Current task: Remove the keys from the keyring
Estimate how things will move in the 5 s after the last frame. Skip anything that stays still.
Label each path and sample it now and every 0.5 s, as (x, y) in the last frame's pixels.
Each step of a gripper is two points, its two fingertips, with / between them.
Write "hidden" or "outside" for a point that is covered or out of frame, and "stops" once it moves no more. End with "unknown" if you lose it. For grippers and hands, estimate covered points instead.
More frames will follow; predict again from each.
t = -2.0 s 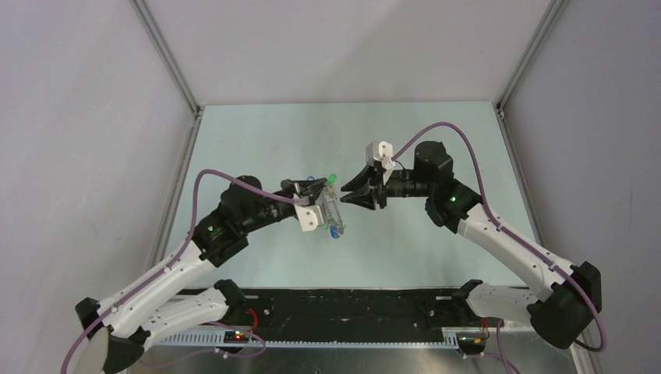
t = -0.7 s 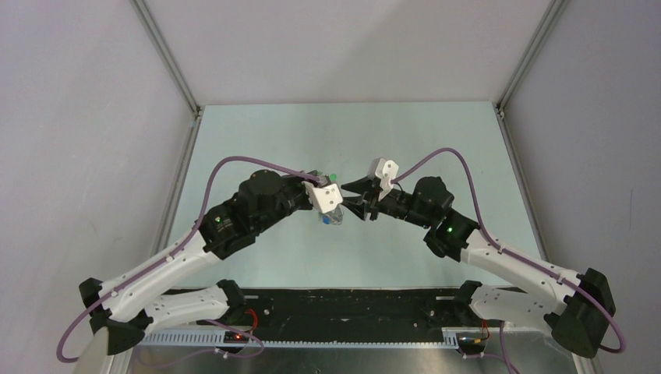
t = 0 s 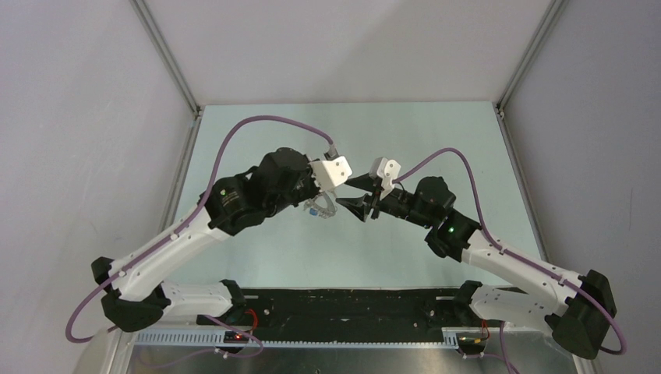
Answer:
large metal keyring with tagged keys: (321, 201) (322, 202) (321, 206) (319, 210) (320, 209) (325, 209) (322, 216) (323, 223) (341, 225) (321, 207) (337, 217)
robot's left gripper: (311, 175)/(311, 175) (311, 185)/(311, 185) (311, 190)/(311, 190) (310, 192)/(310, 192) (313, 189)/(313, 189) (317, 189)/(317, 189) (317, 190)/(317, 190) stops
robot's right gripper: (336, 198)/(344, 182) (338, 202)/(343, 188) (329, 208)/(333, 194) (321, 201)/(326, 187) (316, 199)/(321, 186) (316, 197)/(319, 188) (317, 194)/(318, 190) (321, 198)/(321, 198) (333, 205)/(333, 205) (338, 208)/(341, 196) (341, 217)/(343, 208)

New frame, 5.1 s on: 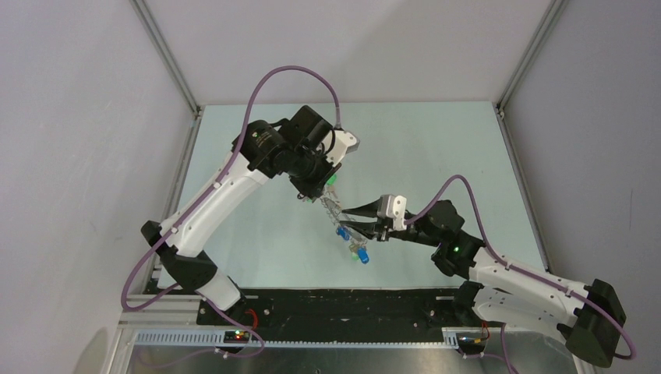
large metal keyring with tagged keys: (343, 221) (316, 201) (319, 200) (323, 211) (321, 205) (324, 209) (319, 202) (327, 202) (327, 201) (328, 202) (334, 200)
robot's right gripper: (340, 220)/(342, 211) (331, 225)/(331, 225) (338, 209)/(341, 203) (332, 203)/(334, 196) (333, 199)/(336, 192) (330, 199)/(333, 191) (329, 194)/(332, 187) (331, 194)/(334, 187) (329, 189)/(332, 182) (325, 184)/(327, 180) (328, 182)/(329, 181)

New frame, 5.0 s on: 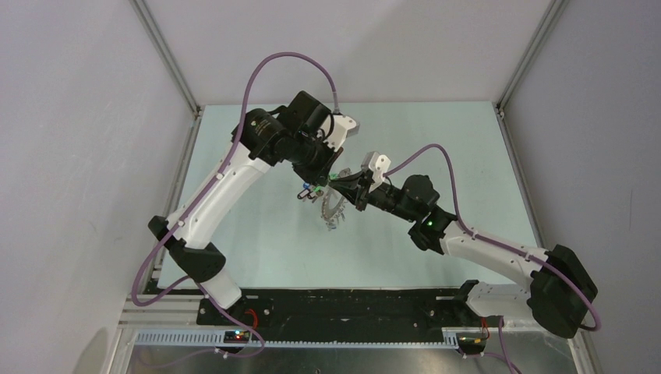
large metal keyring with tagged keys: (335, 199) (337, 202) (341, 205) (319, 196) (330, 202) (316, 197) (319, 195) (305, 195) (327, 197) (317, 202) (313, 193)
key with green tag: (318, 188) (319, 190) (318, 192) (304, 189) stops
robot's left gripper: (324, 182)/(324, 182) (326, 184)/(326, 184) (329, 192)/(329, 192) (310, 185)/(310, 185) stops
robot's right gripper: (330, 182)/(330, 182) (336, 182)/(337, 182) (340, 188)/(340, 188) (350, 177)/(350, 177) (340, 185)/(342, 180) (323, 209)/(324, 203) (318, 208)/(320, 203) (323, 192)/(326, 186) (316, 192)/(319, 185) (313, 185)/(317, 177) (313, 179)/(313, 179)

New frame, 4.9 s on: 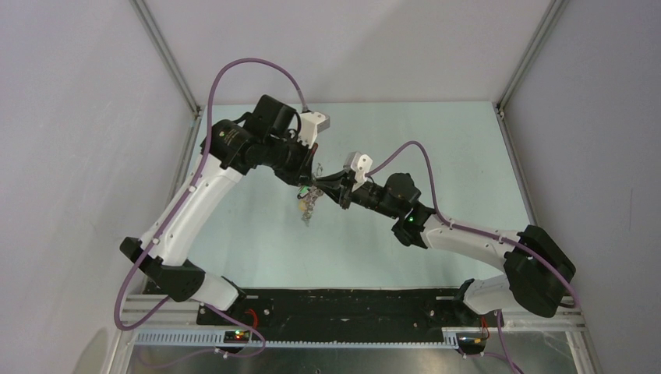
large metal keyring with tagged keys: (311, 193) (323, 194) (324, 194) (319, 199) (326, 197) (328, 207) (315, 198) (321, 198) (318, 200) (320, 198) (326, 200)
robot's right gripper: (313, 181)/(314, 180) (313, 180)/(314, 179) (313, 180)/(313, 180) (320, 182)/(320, 182) (321, 185)/(321, 185) (324, 184)/(325, 181) (328, 186)/(330, 180) (322, 192)/(325, 185) (315, 188)/(318, 181) (315, 182)/(315, 182) (323, 180)/(323, 180)

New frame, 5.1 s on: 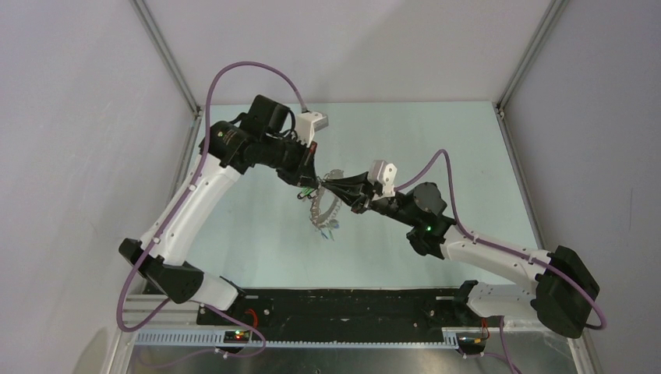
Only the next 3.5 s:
large metal keyring with tagged keys: (327, 200) (362, 190) (396, 183) (396, 198) (315, 215) (231, 211) (216, 208) (211, 208)
key with green tag: (308, 189) (308, 189) hidden (323, 185) hidden (323, 185) stops
robot's left gripper: (317, 185)/(317, 185) (315, 179)/(315, 179) (321, 174)/(322, 174) (298, 175)/(323, 175) (221, 157)/(254, 151) (193, 171)/(230, 164) (203, 165)/(238, 158) (227, 160)/(259, 156)
robot's right gripper: (323, 180)/(323, 180) (370, 169)/(370, 169) (408, 165)/(408, 165) (397, 179)/(397, 179) (315, 190)/(315, 190) (266, 156)/(284, 133) (378, 157)/(404, 144) (419, 169)/(452, 165)

